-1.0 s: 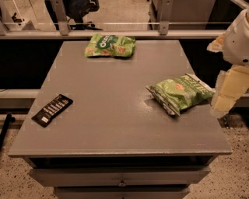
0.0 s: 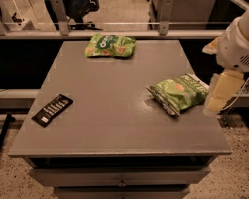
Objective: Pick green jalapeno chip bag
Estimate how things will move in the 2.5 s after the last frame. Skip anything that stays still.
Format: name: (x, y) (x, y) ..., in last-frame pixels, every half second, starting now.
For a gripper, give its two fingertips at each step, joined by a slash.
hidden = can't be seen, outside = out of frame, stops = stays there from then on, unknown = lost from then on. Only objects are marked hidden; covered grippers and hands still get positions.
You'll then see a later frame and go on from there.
green Kettle jalapeno chip bag: (181, 93) (181, 93) (181, 93) (181, 90) (178, 80) (175, 67)
robot gripper: (208, 114)/(203, 51) (195, 116)/(194, 64) (189, 113)/(189, 73) (187, 103)/(189, 78) (185, 90)/(188, 72) (184, 77)/(187, 59)

